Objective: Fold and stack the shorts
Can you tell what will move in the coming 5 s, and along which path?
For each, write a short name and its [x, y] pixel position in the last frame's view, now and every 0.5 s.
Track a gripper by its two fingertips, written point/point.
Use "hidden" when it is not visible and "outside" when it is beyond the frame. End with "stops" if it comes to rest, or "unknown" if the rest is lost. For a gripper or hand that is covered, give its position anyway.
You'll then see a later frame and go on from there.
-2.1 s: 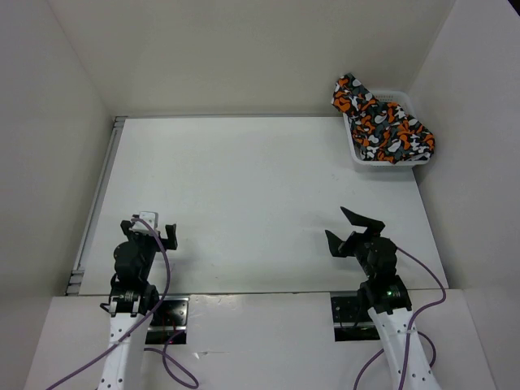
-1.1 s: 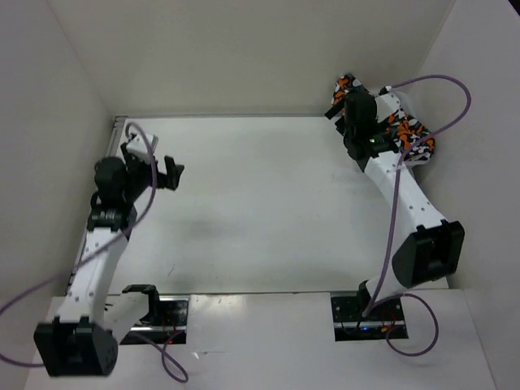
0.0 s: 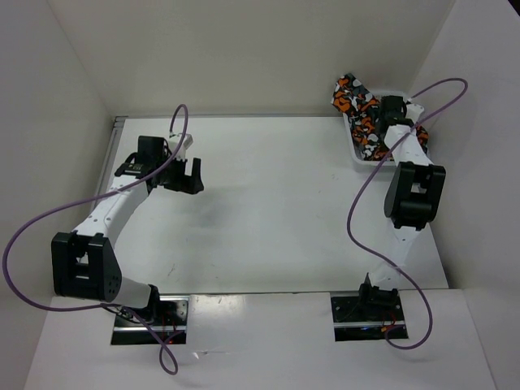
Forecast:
orange camouflage shorts: [382, 126] [368, 98] [297, 116] [274, 163] [272, 166] [272, 166] [258, 160] [238, 156] [237, 164] [236, 159] [237, 153]
robot's left gripper: [181, 182]/[203, 188] [176, 163]/[200, 169] [158, 149]/[184, 152] [153, 141]/[179, 144] [198, 170]/[220, 177] [208, 177]/[219, 180] [213, 172]/[213, 172] [159, 110]/[180, 111] [212, 171]/[233, 181] [226, 203]/[245, 218] [231, 186]/[231, 186]
robot's right gripper: [394, 149]/[394, 149] [375, 41]/[375, 41] [290, 32]/[290, 32] [285, 89]/[306, 99] [271, 137]/[296, 140] [255, 159]/[274, 158] [269, 160]/[269, 160] [303, 140]/[303, 140] [295, 168]/[295, 168] [291, 129]/[291, 129] [296, 141]/[296, 141]

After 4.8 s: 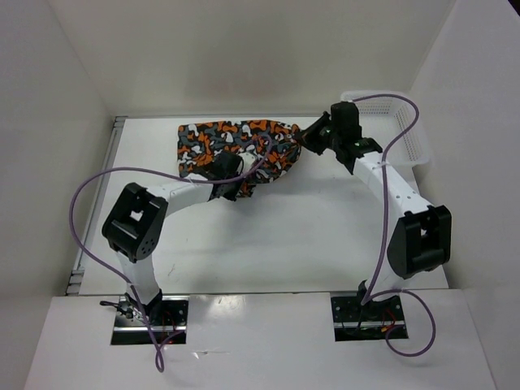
orange camouflage shorts: [236, 154] [238, 153] [234, 165] [237, 181] [239, 188] [239, 188] [240, 187] [249, 181] [254, 168] [266, 163] [271, 161]
robot's left gripper: [232, 191]/[235, 193] [186, 157]/[186, 157] [187, 199]/[206, 200] [177, 241]/[199, 245] [179, 250]/[201, 262] [186, 254]/[200, 264] [193, 259]/[193, 259] [181, 221]/[181, 221] [202, 128]/[202, 128] [224, 111]/[225, 112] [206, 115]/[227, 121]
robot's right gripper: [294, 137]/[294, 137] [290, 154]/[290, 154] [287, 161]/[287, 161] [296, 197]/[305, 203] [302, 209]/[321, 221] [306, 208]/[325, 219] [314, 210]/[314, 210] [325, 190]/[325, 190] [327, 178]/[327, 178] [331, 166]/[334, 169] [336, 142]/[352, 160]

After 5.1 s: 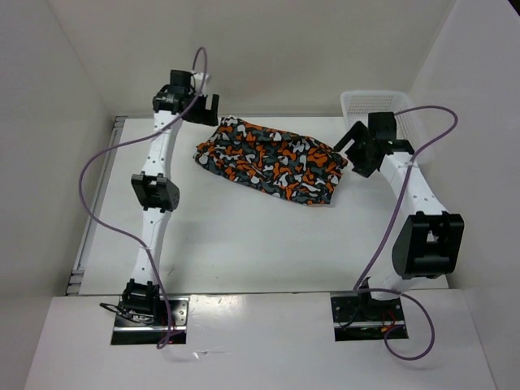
orange camouflage shorts: [272, 161] [272, 161] [267, 163] [255, 176] [256, 199] stops
robot's left gripper: [196, 119]/[217, 123] [188, 134]/[210, 137] [199, 154]/[206, 155] [183, 204]/[183, 204] [161, 209]/[178, 211] [189, 186]/[206, 193] [197, 191]/[201, 193] [198, 150]/[199, 151] [190, 147]/[202, 149] [215, 169]/[226, 173] [227, 178]/[237, 181]
robot's right gripper: [334, 151]/[352, 168] [311, 189]/[331, 204] [310, 194]/[319, 201] [311, 200]/[311, 200] [323, 221]/[323, 221] [321, 224]/[321, 224] [321, 225]/[321, 225] [321, 225]/[321, 225] [312, 216]/[330, 225] [314, 208]/[332, 220] [314, 212]/[332, 224]

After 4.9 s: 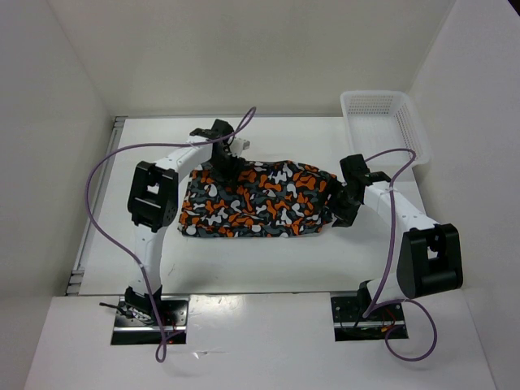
orange camouflage shorts: [254, 200] [254, 196] [253, 196] [252, 194] [258, 190] [255, 189] [242, 199] stops
robot's left gripper: [226, 187]/[236, 190] [229, 154]/[240, 158] [215, 153]/[229, 156] [182, 189]/[197, 190] [182, 197]/[197, 198] [204, 199]/[212, 200] [214, 199]/[220, 199] [215, 198]/[219, 199] [193, 187]/[206, 186] [212, 178]/[228, 180] [220, 186]/[221, 186]
robot's right gripper: [314, 212]/[332, 224] [315, 214]/[332, 226] [313, 212]/[331, 230] [312, 209]/[323, 222] [322, 207]/[323, 207] [283, 154]/[284, 154] [228, 216]/[229, 215] [221, 209]/[222, 208] [197, 209]/[216, 194] [245, 202]/[270, 196] [258, 234]/[281, 231]

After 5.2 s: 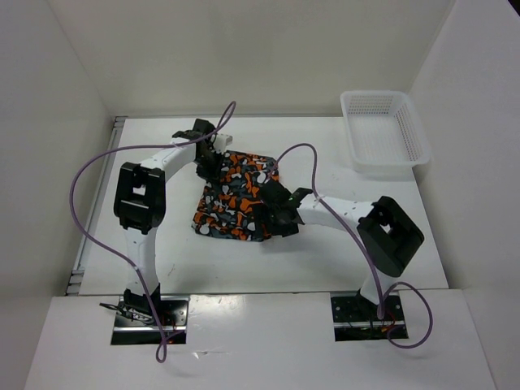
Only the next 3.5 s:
orange camouflage shorts: [238, 197] [238, 195] [238, 195] [246, 191] [253, 188] stops
robot's left gripper: [217, 184]/[219, 184] [217, 183]/[218, 184] [216, 184]/[219, 185] [219, 182]/[221, 183] [221, 177]/[235, 180] [193, 119]/[217, 126] [112, 130]/[140, 127] [112, 125]/[140, 123]
robot's right gripper: [258, 238]/[281, 235] [273, 215]/[285, 218] [262, 230]/[274, 234] [282, 224]/[282, 224] [282, 212]/[301, 219] [318, 153]/[344, 158] [362, 139]/[391, 148] [363, 139]/[392, 148]

